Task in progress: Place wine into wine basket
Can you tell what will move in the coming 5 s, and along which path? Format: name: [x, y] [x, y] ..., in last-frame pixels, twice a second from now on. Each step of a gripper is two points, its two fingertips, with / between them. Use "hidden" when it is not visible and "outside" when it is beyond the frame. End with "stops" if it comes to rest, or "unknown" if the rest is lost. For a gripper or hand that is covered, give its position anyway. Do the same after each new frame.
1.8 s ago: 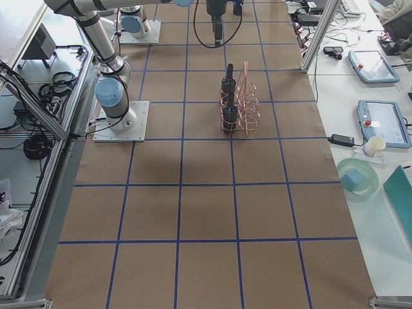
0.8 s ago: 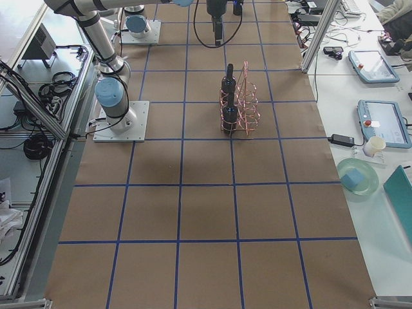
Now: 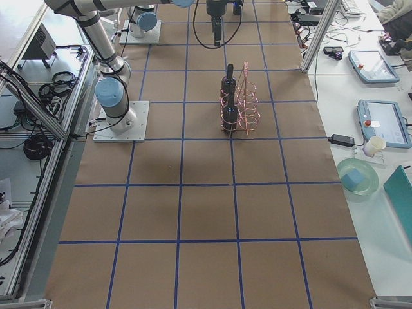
dark wine bottle: hidden hidden hidden hidden hidden hidden [229, 7] [218, 19] [207, 32] [200, 40] [200, 41]
robot's left gripper: outside outside outside outside outside outside outside outside [208, 15]/[209, 19] [201, 23]/[201, 27] [201, 23]/[201, 27]

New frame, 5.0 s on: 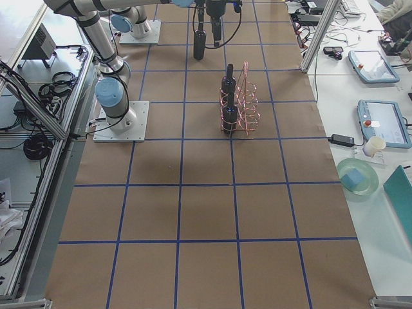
robot's left gripper: [201, 23]/[201, 27] [202, 24]/[202, 27] [204, 21]/[204, 26] [208, 3]/[211, 12] outside outside outside outside stops
robot's right gripper: [215, 34]/[216, 48] [215, 34]/[216, 48] [214, 34]/[216, 47] [213, 33]/[214, 47] [208, 22]/[206, 35] [202, 13]/[199, 24] [200, 13]/[197, 24] [200, 15]/[197, 25] [202, 18]/[200, 28] [200, 24]/[199, 31] [199, 25]/[197, 31]

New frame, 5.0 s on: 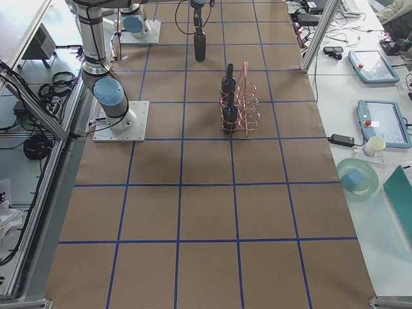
dark wine bottle: [200, 42] [200, 42] [200, 42] [201, 42] [203, 39] [204, 45] [204, 58] [205, 70] [216, 75] [226, 80] [232, 83]
robot's right gripper: [199, 25]/[197, 31] [199, 25]/[198, 31] [200, 24]/[199, 29] [200, 25]/[199, 29] [203, 22]/[202, 26] [203, 23]/[202, 27] [198, 35]/[198, 39] [207, 49]/[207, 53] [219, 57]/[220, 62] [229, 60]/[230, 66] [233, 65]/[234, 71]

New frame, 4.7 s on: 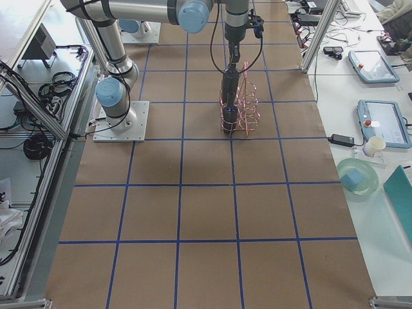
dark wine bottle: [231, 82] [232, 84] [233, 86] [234, 87] [232, 90] [231, 94] [231, 100] stops
robot's right gripper: [232, 63]/[233, 68] [233, 66]/[234, 72] [234, 67]/[235, 72] [235, 69]/[236, 75] [234, 72]/[234, 78] [232, 79]/[232, 84] [232, 82]/[232, 87] [231, 84]/[230, 90] [231, 79]/[230, 91] [229, 56]/[228, 68] [224, 36]/[224, 48]

